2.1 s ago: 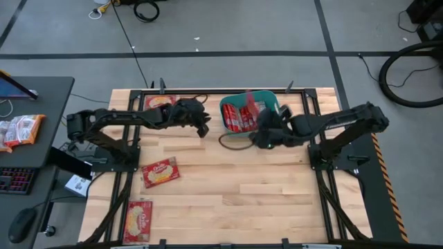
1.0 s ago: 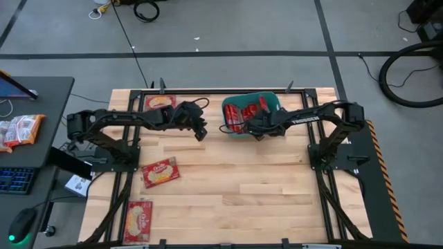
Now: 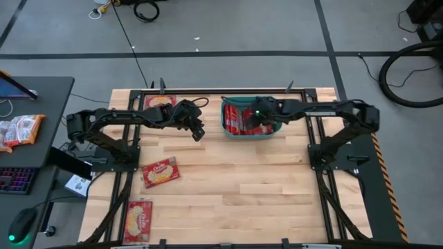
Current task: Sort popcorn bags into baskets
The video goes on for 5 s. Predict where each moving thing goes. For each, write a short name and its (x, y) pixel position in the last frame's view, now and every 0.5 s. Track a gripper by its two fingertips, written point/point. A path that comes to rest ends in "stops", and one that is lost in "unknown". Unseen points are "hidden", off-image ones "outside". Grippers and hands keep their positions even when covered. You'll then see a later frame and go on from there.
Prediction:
teal plastic basket: (251, 118) (260, 116) stops
red popcorn bag: (160, 172) (160, 172) (176, 174) (192, 175) (212, 178) (212, 178) (212, 178) (210, 179) (215, 183) (217, 176) (217, 176)
robot's left gripper: (202, 122)/(204, 125) (187, 131)/(189, 134) (158, 162)/(160, 166) (173, 164)/(176, 166) (209, 171)/(211, 172) (193, 196)/(194, 197) (200, 192)/(201, 194) (205, 183)/(206, 184) (206, 182)/(207, 184) (208, 181)/(208, 183) (211, 180)/(212, 182)
robot's right gripper: (251, 120)/(259, 118) (258, 118)/(266, 117) (252, 114)/(259, 111) (252, 147)/(257, 140) (248, 158)/(253, 150) (231, 178)/(236, 171) (222, 177)/(232, 170) (213, 184)/(219, 179) (215, 195)/(217, 190) (221, 187)/(228, 182) (217, 188)/(221, 184)

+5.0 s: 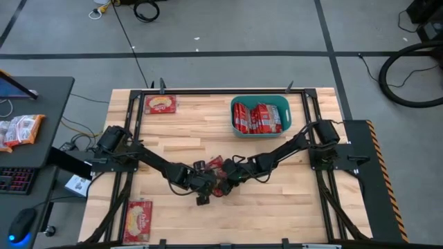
teal plastic basket: (260, 116) (260, 116) (260, 116) (261, 116) (262, 116) (264, 116) (272, 116) stops
red popcorn bag: (264, 118) (264, 118) (264, 118) (265, 118) (266, 118) (269, 118) (277, 118) (278, 118) hidden hidden hidden
red popcorn bag: (217, 176) (235, 143) (263, 105) (266, 110) (269, 114) (274, 118) (282, 118) (283, 118) hidden hidden hidden
robot's left gripper: (211, 180)/(212, 182) (193, 151)/(193, 153) (187, 121)/(188, 123) (184, 108)/(185, 109) (178, 101)/(181, 105) (169, 101)/(173, 106) (165, 101)/(170, 105) (163, 101)/(168, 104) (180, 120)/(184, 124) (179, 112)/(184, 117) (161, 104)/(167, 107)
robot's right gripper: (217, 188)/(221, 184) (239, 149)/(240, 148) (275, 117)/(277, 117) (280, 123)/(282, 122) (273, 119)/(283, 116) (258, 117)/(267, 115) (269, 118)/(275, 117) (257, 106)/(263, 105) (243, 112)/(248, 110) (241, 121)/(246, 118) (244, 130)/(249, 126)

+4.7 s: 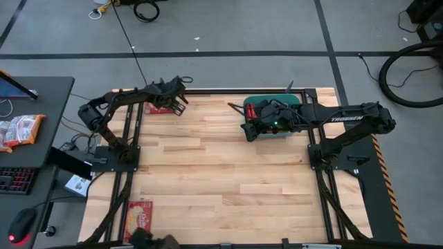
red popcorn bag: (161, 104) (172, 114) (180, 122) (189, 130) (190, 131) (197, 138) (202, 143) (207, 146) (210, 148) (210, 147) (208, 139)
robot's left gripper: (167, 101)/(173, 105) (169, 113)/(174, 116) (189, 130)/(193, 132) (171, 99)/(177, 102) (164, 108)/(169, 111) (177, 123)/(181, 126) (187, 149)/(190, 153) (186, 180)/(186, 185) (186, 162)/(187, 168) (196, 155)/(195, 162) (199, 154)/(198, 160)
robot's right gripper: (241, 126)/(246, 123) (244, 130)/(249, 126) (243, 117)/(248, 113) (233, 115)/(237, 113) (231, 115)/(235, 114) (207, 128)/(211, 124) (219, 165)/(224, 159) (217, 197)/(224, 195) (211, 175)/(223, 175) (206, 156)/(214, 159) (203, 146)/(208, 148)

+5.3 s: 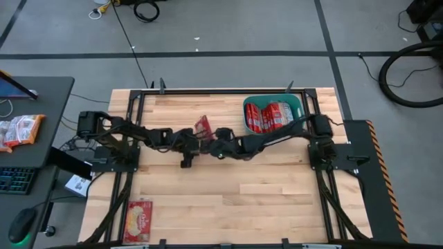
red popcorn bag: (205, 133) (267, 97) (286, 106) (287, 112) (288, 117) (288, 116) stops
robot's left gripper: (198, 148)/(198, 155) (195, 139)/(196, 145) (194, 133)/(196, 139) (201, 125)/(203, 131) (201, 124)/(203, 130) (197, 127)/(199, 133) stops
robot's right gripper: (205, 143)/(206, 143) (271, 111)/(272, 111) (291, 117)/(292, 117) (286, 123)/(291, 122) (257, 116)/(264, 114) (261, 119)/(267, 118) (258, 111)/(263, 108) (265, 115)/(265, 108) (270, 121)/(269, 112) (267, 114)/(267, 113) (272, 109)/(272, 107)

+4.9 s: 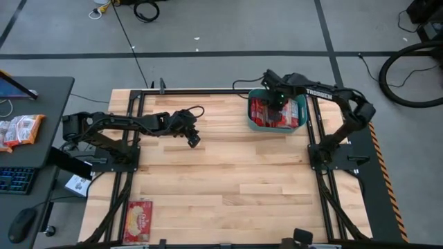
teal plastic basket: (277, 111) (278, 111) (279, 110) (280, 110) (280, 111) (282, 112) (287, 114) (282, 116) (280, 117) (273, 117) (271, 118)
red popcorn bag: (281, 114) (282, 114) (283, 114) (284, 113) (285, 114) (287, 115) (292, 117) (287, 119) (285, 120) (278, 120) (276, 120)
red popcorn bag: (285, 113) (287, 113) (288, 113) (289, 113) (290, 113) (292, 114) (297, 116) (292, 119) (290, 119) (283, 120) (281, 120)
red popcorn bag: (289, 113) (291, 113) (293, 112) (293, 112) (295, 113) (297, 113) (302, 116) (297, 118) (294, 118) (288, 119) (286, 119)
robot's left gripper: (195, 126)/(199, 131) (195, 127)/(199, 131) (193, 130)/(196, 135) (194, 129)/(197, 134) (194, 132)/(197, 137) (193, 132)/(196, 138) (193, 132)/(196, 138) (193, 132)/(196, 138) (193, 132)/(196, 138) (189, 131)/(192, 136) (180, 112)/(184, 116)
robot's right gripper: (272, 108)/(272, 108) (265, 115)/(272, 112) (270, 115)/(272, 114) (272, 110)/(273, 110) (273, 114)/(275, 113) (275, 116)/(279, 115) (281, 122)/(283, 121) (276, 120)/(276, 120) (272, 116)/(274, 115) (256, 119)/(264, 116) (244, 118)/(256, 116)

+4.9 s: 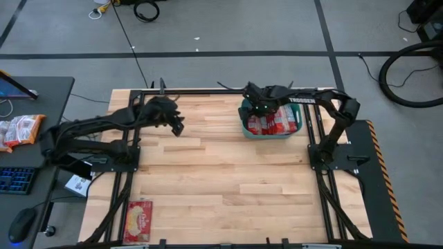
robot's left gripper: (181, 114)/(185, 119) (178, 110)/(182, 114) (177, 107)/(182, 111) (172, 114)/(177, 118) (174, 110)/(179, 114) (194, 109)/(198, 113) (195, 113)/(198, 117) (201, 109)/(204, 114) (204, 122)/(206, 127) (198, 126)/(202, 131) (198, 128)/(202, 132)
robot's right gripper: (245, 117)/(256, 115) (249, 122)/(262, 117) (254, 120)/(257, 119) (249, 114)/(250, 113) (249, 108)/(250, 108) (250, 110)/(252, 109) (249, 109)/(255, 108) (258, 115)/(265, 109) (265, 127)/(267, 118) (268, 129)/(269, 121) (269, 130)/(269, 129)

